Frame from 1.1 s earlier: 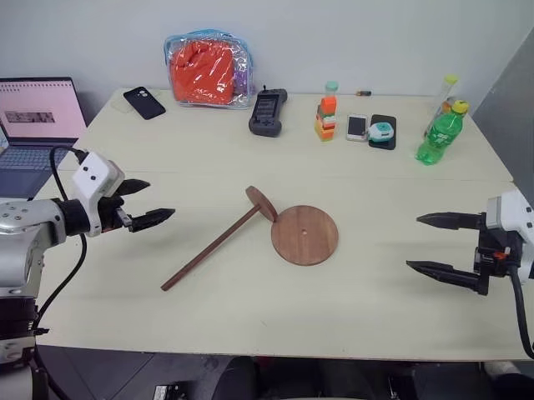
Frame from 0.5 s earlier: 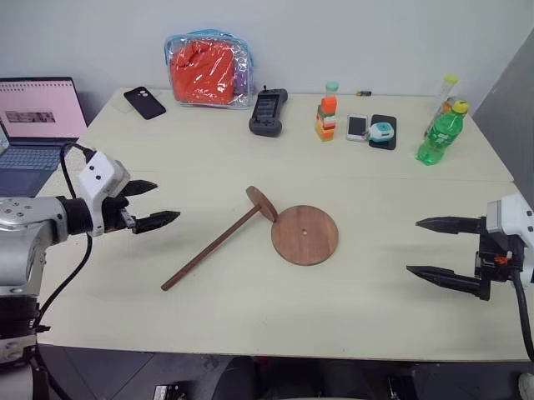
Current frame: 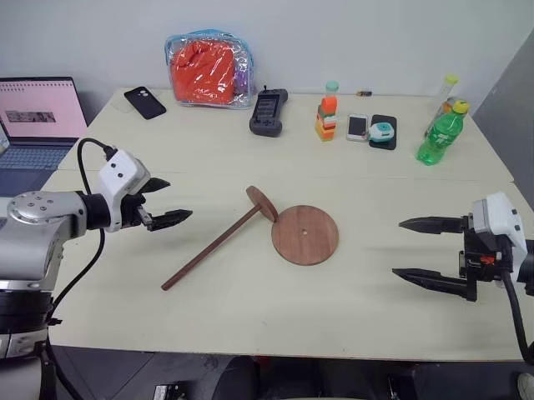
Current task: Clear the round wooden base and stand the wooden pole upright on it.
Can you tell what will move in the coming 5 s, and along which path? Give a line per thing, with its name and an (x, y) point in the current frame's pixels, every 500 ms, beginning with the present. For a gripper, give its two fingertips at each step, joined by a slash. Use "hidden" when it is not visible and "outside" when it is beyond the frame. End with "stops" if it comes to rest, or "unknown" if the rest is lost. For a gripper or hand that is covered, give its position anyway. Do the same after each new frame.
wooden pole with round disc top: (227, 233) (227, 233) (227, 233) (227, 233) (229, 232) (231, 224) (255, 183) (306, 122) (320, 150) (328, 156) (326, 158)
left gripper: (170, 183)/(193, 212) (195, 192)/(215, 220) (217, 204)/(238, 228) (240, 216)/(260, 237) (242, 217)/(258, 237) (248, 218)/(252, 224) (273, 179)/(277, 183) (322, 115)/(328, 120) (335, 141)/(341, 146) (342, 146)/(349, 151) (340, 146)/(346, 151)
right gripper: (399, 224)/(392, 270) (376, 226)/(373, 277) (353, 229)/(351, 283) (329, 231)/(330, 290) (328, 232)/(327, 292) (328, 234)/(327, 296) (340, 232)/(335, 290) (365, 224)/(345, 265) (365, 234)/(342, 270) stops

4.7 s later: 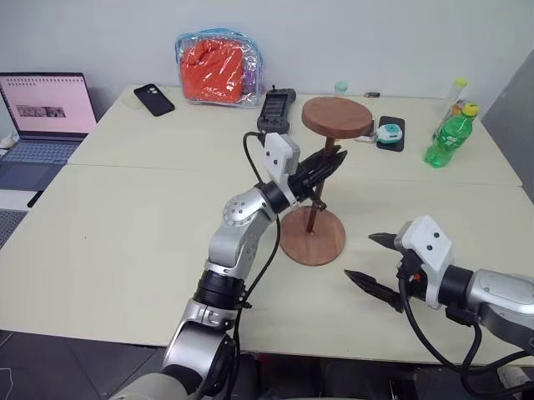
wooden pole with round disc top: (328, 157) (325, 159) (329, 162) (325, 164) (325, 169) (325, 174) (325, 176) (323, 178) (323, 178) (321, 177) (318, 177)
left gripper: (341, 146)/(348, 151) (339, 147)/(345, 152) (342, 149)/(349, 154) (338, 151)/(345, 156) (337, 157)/(344, 162) (336, 163)/(344, 168) (336, 166)/(344, 172) (333, 167)/(343, 173) (322, 188)/(334, 198) (309, 206)/(315, 224) (257, 206)/(262, 225)
right gripper: (368, 236)/(344, 270) (368, 237)/(344, 270) (366, 238)/(342, 272) (366, 238)/(342, 272) (367, 237)/(342, 270) (367, 237)/(341, 269) (367, 236)/(341, 268) (367, 235)/(341, 267) (367, 234)/(341, 266) (369, 235)/(344, 268) (385, 230)/(366, 270)

